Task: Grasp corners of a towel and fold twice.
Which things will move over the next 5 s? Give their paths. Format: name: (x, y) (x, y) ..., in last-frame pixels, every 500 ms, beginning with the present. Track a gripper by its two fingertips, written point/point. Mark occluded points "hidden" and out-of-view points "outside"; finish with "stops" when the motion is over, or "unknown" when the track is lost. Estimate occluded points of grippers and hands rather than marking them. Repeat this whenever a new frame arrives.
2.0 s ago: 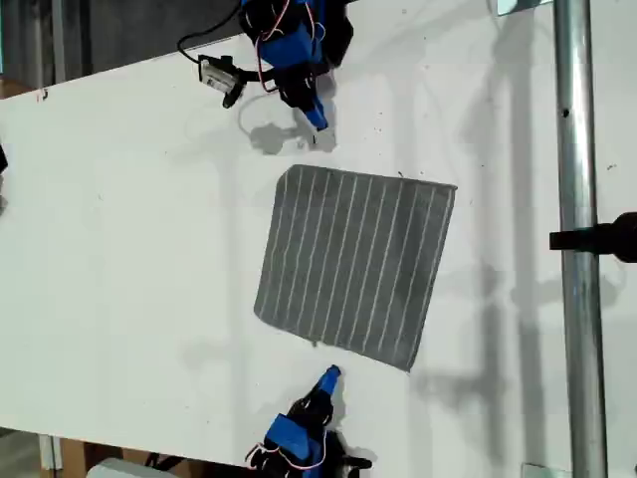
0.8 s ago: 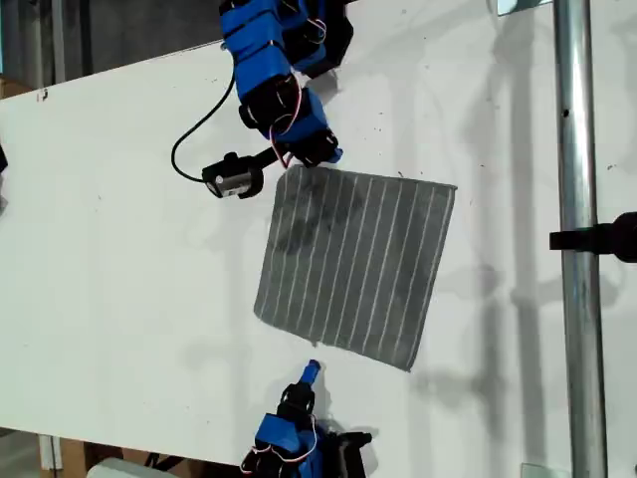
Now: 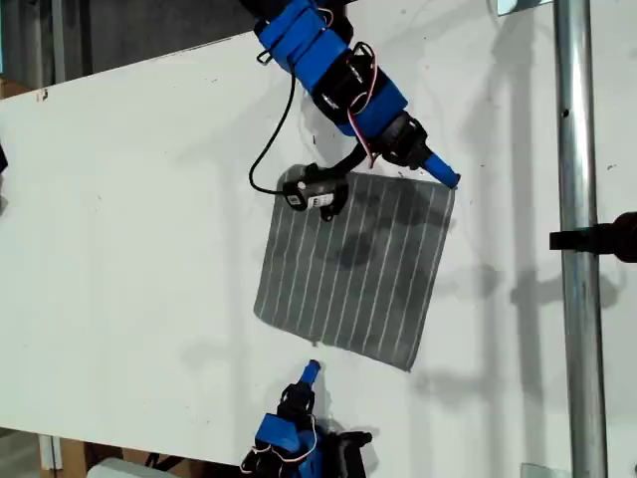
robot's left gripper: (318, 360)/(317, 360) (317, 359)/(317, 360) (317, 359)/(317, 360) (317, 359)/(317, 360) (317, 359)/(317, 360) (317, 359)/(317, 360) (317, 359)/(317, 360) (317, 359)/(317, 360) (317, 359)/(317, 360) (304, 363)/(303, 363) (335, 366)/(335, 366)
robot's right gripper: (415, 167)/(442, 184) (425, 174)/(457, 195) (418, 192)/(424, 197) (407, 202)/(407, 202) (425, 197)/(442, 206) (415, 180)/(444, 202) (420, 188)/(446, 210) (408, 181)/(410, 184) (392, 175)/(392, 175) (385, 182)/(385, 183) (386, 189)/(386, 190)

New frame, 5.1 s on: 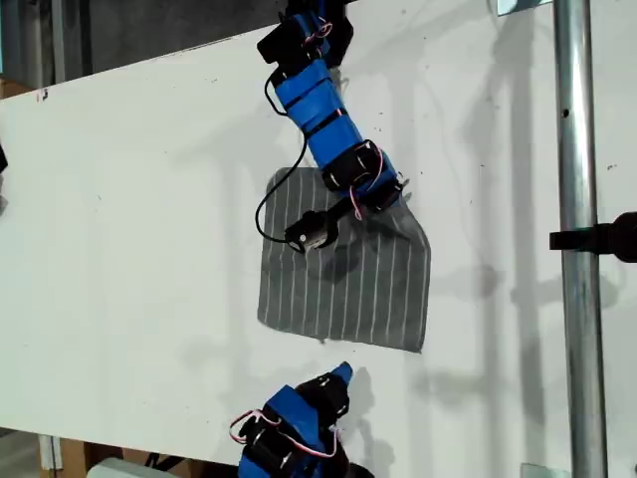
grey striped towel: (343, 259) (343, 259) (342, 258) (340, 256) (346, 259) (351, 261) (324, 262) (300, 263) (316, 263) stops
robot's left gripper: (352, 364)/(351, 364) (385, 352)/(361, 357) (407, 337)/(383, 344) (403, 335)/(402, 335) (390, 341)/(390, 342) (400, 351)/(399, 351) (323, 338)/(323, 338) (271, 335)/(271, 336) (324, 337)/(323, 337) (317, 362)/(304, 374) (315, 388)/(310, 391)
robot's right gripper: (386, 190)/(386, 190) (387, 192)/(387, 192) (387, 190)/(387, 191) (388, 190)/(389, 190) (389, 190)/(389, 191) (414, 179)/(414, 179) (335, 180)/(336, 180) (275, 187)/(275, 188) (320, 183)/(320, 184) (307, 159)/(317, 175) (305, 124)/(313, 153)

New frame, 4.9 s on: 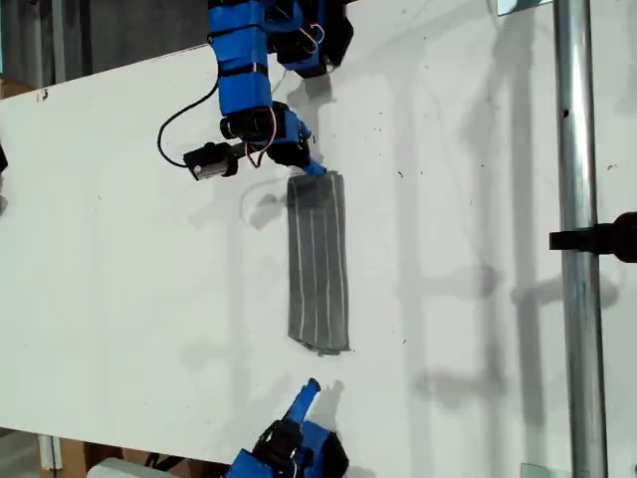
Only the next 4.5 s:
grey striped towel: (317, 263) (317, 263) (317, 263) (317, 263) (319, 236) (321, 197) (324, 229) (325, 239) stops
robot's left gripper: (313, 385)/(306, 389) (332, 379)/(328, 380) (333, 377)/(329, 379) (332, 377)/(329, 378) (332, 377)/(329, 378) (333, 377)/(329, 379) (333, 378)/(330, 380) (334, 378)/(330, 380) (335, 374)/(332, 376) (336, 363)/(334, 366)
robot's right gripper: (304, 129)/(313, 157) (317, 112)/(312, 140) (315, 124)/(308, 154) (317, 165)/(311, 194) (324, 212)/(321, 222) (309, 121)/(309, 122) (318, 209)/(318, 210) (306, 245)/(308, 266) (278, 186)/(277, 189) (310, 120)/(309, 120)

